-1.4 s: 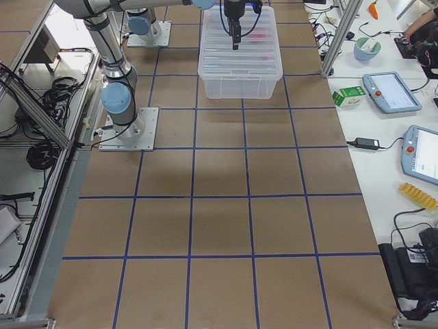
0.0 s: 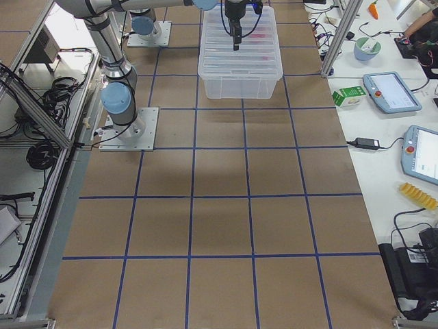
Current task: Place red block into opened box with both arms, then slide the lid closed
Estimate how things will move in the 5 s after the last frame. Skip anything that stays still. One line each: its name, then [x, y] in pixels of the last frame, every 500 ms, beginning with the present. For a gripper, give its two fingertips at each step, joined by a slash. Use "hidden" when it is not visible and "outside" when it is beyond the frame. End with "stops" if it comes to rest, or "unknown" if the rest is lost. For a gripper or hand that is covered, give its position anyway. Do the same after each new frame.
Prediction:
clear plastic lid: [240, 40] [240, 40] [240, 40] [240, 41] [241, 43] [241, 44] [241, 47] [242, 51] [242, 54] [242, 59] [242, 64]
robot's left gripper: outside outside outside [241, 2]/[242, 8] [237, 12]/[238, 18] [237, 15]/[238, 20] [240, 12]/[240, 14] outside outside outside [240, 8]/[241, 11]
robot's right gripper: [233, 38]/[236, 51] [242, 60]/[245, 73] [245, 71]/[247, 84] [245, 74]/[248, 86] [246, 76]/[248, 88] [247, 79]/[249, 91] [246, 79]/[248, 92] [245, 81]/[247, 94] [246, 88]/[248, 102] [247, 99]/[249, 113] [248, 105]/[248, 120]

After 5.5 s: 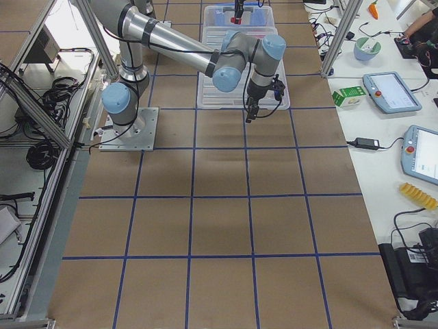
red block: [236, 20] [234, 28] [232, 35] [229, 43] [229, 43] [229, 43] hidden hidden hidden hidden hidden
robot's left gripper: [237, 18]/[237, 21] [232, 28]/[233, 31] [230, 36]/[230, 39] [234, 25]/[235, 33] [237, 1]/[238, 9] outside outside stops
robot's right gripper: [248, 108]/[248, 123] [253, 99]/[253, 114] [254, 70]/[256, 84] [247, 41]/[248, 55] [242, 38]/[242, 52] [238, 35]/[238, 49] [237, 35]/[237, 49] [241, 46]/[242, 61] [248, 90]/[250, 107] [246, 111]/[248, 127] [242, 108]/[245, 124]

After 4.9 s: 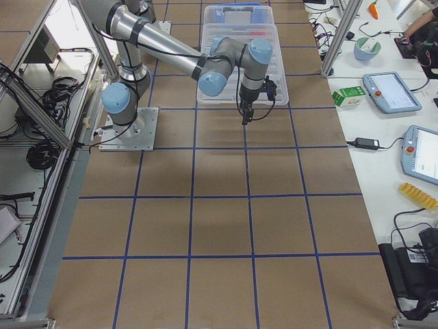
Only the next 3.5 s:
clear plastic lid: [242, 62] [242, 57] [242, 47] [242, 41] stops
robot's right gripper: [242, 110]/[245, 125] [244, 94]/[248, 109] [245, 83]/[248, 97] [248, 76]/[252, 90] [243, 43]/[244, 57] [238, 33]/[238, 47] stops

